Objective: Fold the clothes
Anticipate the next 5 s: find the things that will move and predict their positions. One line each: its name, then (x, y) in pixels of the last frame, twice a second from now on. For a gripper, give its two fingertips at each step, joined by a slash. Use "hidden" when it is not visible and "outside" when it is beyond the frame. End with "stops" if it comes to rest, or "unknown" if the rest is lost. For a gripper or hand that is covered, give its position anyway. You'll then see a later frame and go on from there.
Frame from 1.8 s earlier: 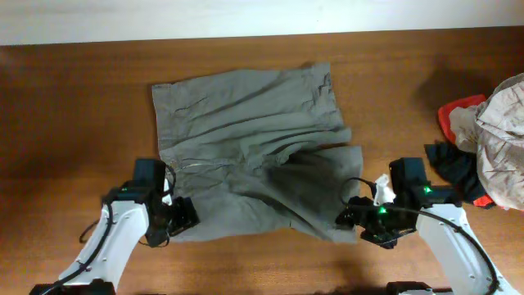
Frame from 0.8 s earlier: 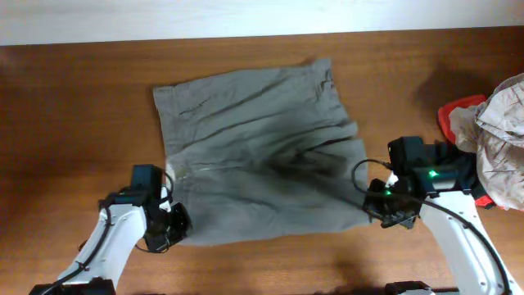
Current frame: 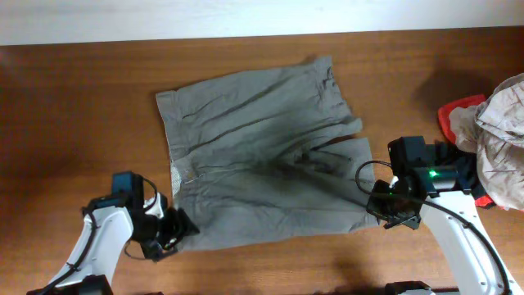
robot's left gripper: (178, 249)/(198, 233) (186, 243)/(188, 242) (184, 234)/(184, 234) (144, 199)/(144, 199) (137, 173)/(137, 173) (150, 124)/(153, 123) (152, 115)/(163, 111) (201, 115)/(206, 116) (205, 133)/(205, 133) (155, 145)/(155, 145) (217, 110)/(218, 110)
robot's right gripper: (380, 212)/(380, 212) (380, 211)/(380, 211) (384, 211)/(384, 211) (402, 200)/(402, 200) (393, 161)/(393, 161) (366, 109)/(366, 110) (349, 94)/(377, 98) (335, 125)/(337, 125) (301, 148)/(301, 148) (324, 157)/(326, 157) (294, 124)/(297, 124)

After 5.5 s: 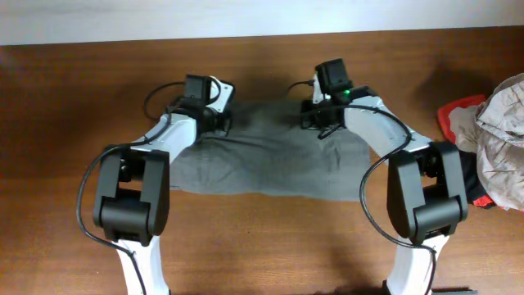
grey shorts: (269, 150) (245, 142) (241, 141) (242, 142) (243, 146) (243, 146) (243, 146) (241, 146) (233, 145) (231, 148) (240, 151)
robot's left gripper: (225, 118)/(226, 118) (188, 119)/(201, 120) (208, 160)/(209, 160) (191, 185)/(193, 184) (187, 184)/(193, 181) (149, 159)/(176, 147) (128, 190)/(152, 164) (140, 175)/(155, 161) (155, 155)/(156, 154) (149, 117)/(150, 117) (202, 140)/(203, 140)
robot's right gripper: (307, 120)/(309, 120) (336, 128)/(338, 128) (269, 143)/(269, 143) (298, 155)/(298, 155) (326, 172)/(326, 172) (336, 133)/(355, 134) (336, 135)/(368, 137) (336, 132)/(367, 134) (341, 136)/(369, 138) (344, 139)/(371, 141) (345, 142)/(372, 144)

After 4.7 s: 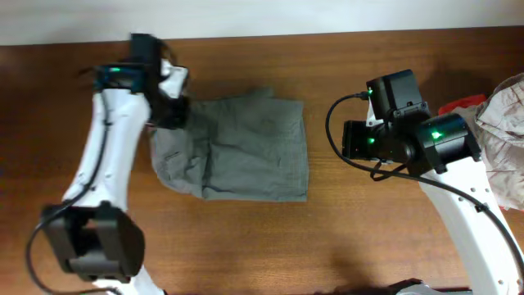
grey shorts: (232, 149) (245, 152) (244, 157) (244, 157) (244, 157) (247, 158) stops
robot's left gripper: (173, 120)/(174, 120) (217, 150)/(218, 151) (222, 162)/(236, 170) (227, 126)/(237, 130) (207, 152)/(207, 152) (231, 182)/(231, 182) (225, 149)/(232, 150) (235, 188)/(235, 188) (227, 160)/(234, 162) (209, 140)/(219, 142) (198, 148)/(207, 149)
robot's right gripper: (344, 140)/(371, 142) (345, 142)/(372, 144) (344, 142)/(372, 144) (345, 141)/(373, 143) (345, 142)/(373, 144) (346, 142)/(374, 143) (336, 142)/(361, 143) (330, 144)/(355, 145) (329, 144)/(357, 146) (304, 141)/(338, 142) (305, 136)/(330, 142)

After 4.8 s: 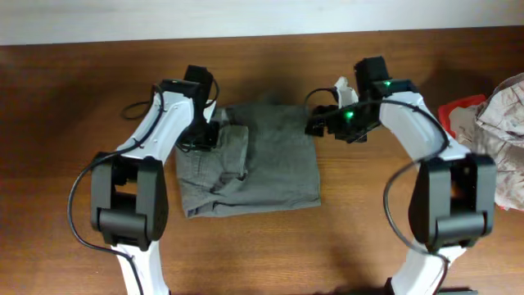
grey shorts: (249, 159) (249, 159) (248, 161) (283, 158) (277, 156) (265, 161) (268, 165) (265, 167) (259, 168) (255, 169) (267, 166)
robot's left gripper: (199, 148)/(208, 149) (198, 148)/(207, 149) (198, 148)/(207, 149) (204, 134)/(216, 134) (189, 133)/(201, 132) (210, 131)/(220, 129) (267, 152)/(269, 152) (272, 159)/(273, 158) (262, 162)/(268, 160) (231, 152)/(246, 151) (198, 142)/(215, 140)
robot's right gripper: (306, 132)/(335, 136) (286, 140)/(309, 144) (285, 156)/(288, 156) (325, 143)/(326, 143) (282, 136)/(283, 136) (280, 141)/(281, 141) (290, 137)/(290, 136) (247, 151)/(249, 151) (246, 153)/(248, 153) (256, 152)/(257, 151) (291, 146)/(293, 146)

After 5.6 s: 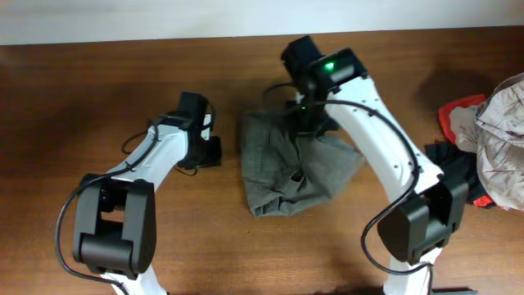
grey shorts: (296, 161) (276, 164) (265, 167) (258, 168) (255, 166) (260, 164) stops
robot's left gripper: (203, 162)/(219, 161) (210, 164)/(226, 163) (210, 164)/(226, 163) (201, 175)/(216, 174) (159, 149)/(178, 146) (156, 148)/(176, 145) (154, 148)/(174, 145) (152, 150)/(173, 147) (126, 141)/(155, 138) (115, 149)/(150, 145) (117, 149)/(152, 145)
robot's right gripper: (301, 132)/(302, 132) (270, 148)/(274, 147) (239, 148)/(249, 148) (227, 160)/(251, 160) (236, 164)/(236, 164) (239, 160)/(247, 159) (230, 154)/(241, 150) (254, 142)/(267, 138) (271, 138)/(285, 135) (315, 116)/(346, 116) (335, 138)/(362, 141)

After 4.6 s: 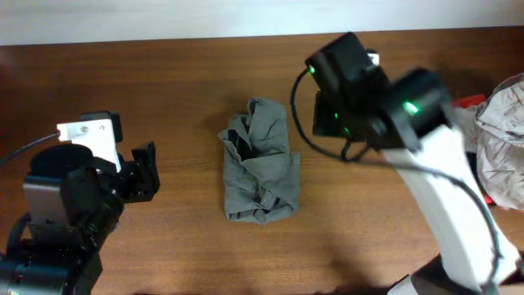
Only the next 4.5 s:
robot's left gripper: (117, 149)/(151, 145) (117, 148)/(152, 145) (117, 148)/(152, 145) (121, 145)/(156, 141) (122, 144)/(156, 141) (122, 144)/(156, 141) (124, 143)/(158, 140) (129, 141)/(162, 137) stops
robot's right gripper: (324, 114)/(355, 116) (336, 144)/(366, 146) (328, 142)/(332, 143) (303, 154)/(303, 154) (258, 171)/(258, 171) (244, 194)/(245, 194) (270, 122)/(274, 121) (250, 138)/(253, 138) (242, 135)/(258, 133) (280, 144)/(307, 148)

